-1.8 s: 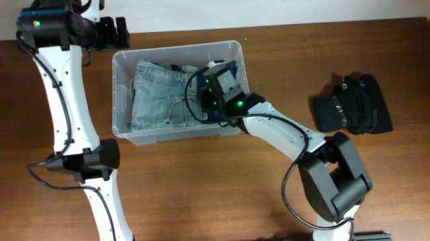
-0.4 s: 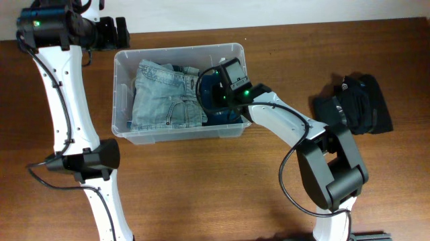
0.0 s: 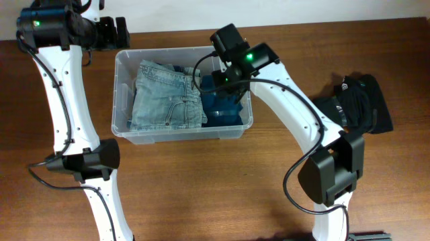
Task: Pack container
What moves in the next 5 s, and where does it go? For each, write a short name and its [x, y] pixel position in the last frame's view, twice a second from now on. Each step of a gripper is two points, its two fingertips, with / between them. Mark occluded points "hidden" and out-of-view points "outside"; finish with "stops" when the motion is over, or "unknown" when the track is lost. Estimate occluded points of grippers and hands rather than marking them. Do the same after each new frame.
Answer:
large folded black garment: [365, 104] [365, 104] [365, 104] [365, 104] [365, 104] [365, 104] [365, 104] [365, 104] [364, 104] [380, 85] [305, 46]
small folded black garment: [337, 112] [337, 112] [337, 112] [337, 112] [337, 112] [337, 112] [337, 112] [337, 112] [335, 112] [333, 105] [335, 105]
right gripper: [218, 96]/[232, 102] [214, 106]/[229, 111] [212, 103]/[226, 108] [211, 100]/[226, 105] [253, 56]/[260, 40] [335, 51]/[348, 34] [391, 88]/[416, 66] [376, 96]/[382, 81] [369, 100]/[369, 91] [383, 83]/[383, 76] [311, 41]/[311, 34]

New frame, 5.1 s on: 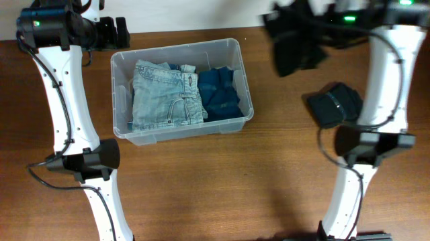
large folded black garment: [293, 40] [214, 64] [214, 77] [215, 90] stops
right gripper: [300, 35]/[300, 28] [212, 60]/[212, 54] [211, 70]/[213, 63] [210, 79]/[214, 72] [210, 84]/[224, 88] [252, 51]/[260, 29] [340, 56]/[353, 40] [344, 103]/[350, 87] [323, 102]/[330, 89] [329, 100]/[333, 90] [301, 74]/[305, 59]

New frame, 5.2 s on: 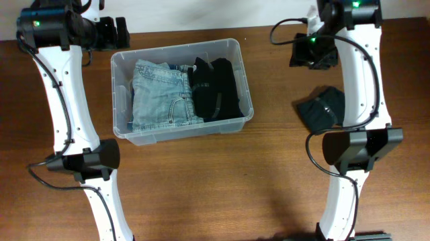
small folded black garment: [327, 110] [327, 110] [326, 110] [324, 110] [322, 109] [319, 108] [323, 100] [256, 79] [177, 73] [167, 81] [166, 88]
right gripper: [291, 65]/[296, 48] [316, 71]/[325, 49] [346, 105]/[358, 88] [332, 117]/[336, 98] [328, 114]/[330, 98] [323, 113]/[324, 102] [330, 97]/[330, 90] [263, 77]/[262, 71] [183, 75]/[183, 68] [171, 83]/[170, 76] [167, 91]/[165, 84]

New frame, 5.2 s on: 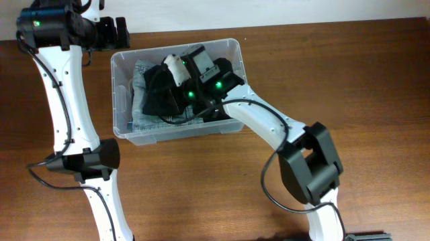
left gripper: [122, 19]/[126, 46] [122, 19]/[126, 46] [122, 19]/[126, 46] [122, 19]/[126, 46] [122, 19]/[126, 46] [122, 19]/[126, 46] [122, 19]/[126, 46] [122, 19]/[126, 46] [116, 25]/[120, 51] [81, 12]/[91, 34] [41, 26]/[73, 20]
right gripper: [165, 95]/[163, 87] [213, 91]/[229, 85] [260, 87]/[294, 83] [307, 82]/[359, 80] [294, 129]/[341, 109] [289, 143]/[332, 127] [292, 145]/[334, 134] [294, 145]/[336, 137] stops

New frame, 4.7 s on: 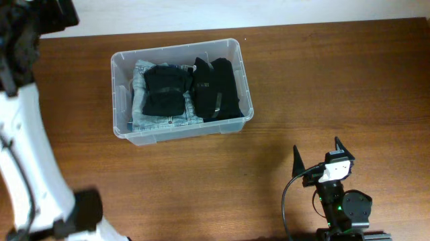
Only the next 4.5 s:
left gripper: [60, 1]/[74, 20] [49, 54]/[88, 48] [72, 115]/[118, 110] [87, 144]/[131, 138] [95, 154]/[136, 150] [99, 154]/[141, 152] [103, 154]/[145, 155] stops

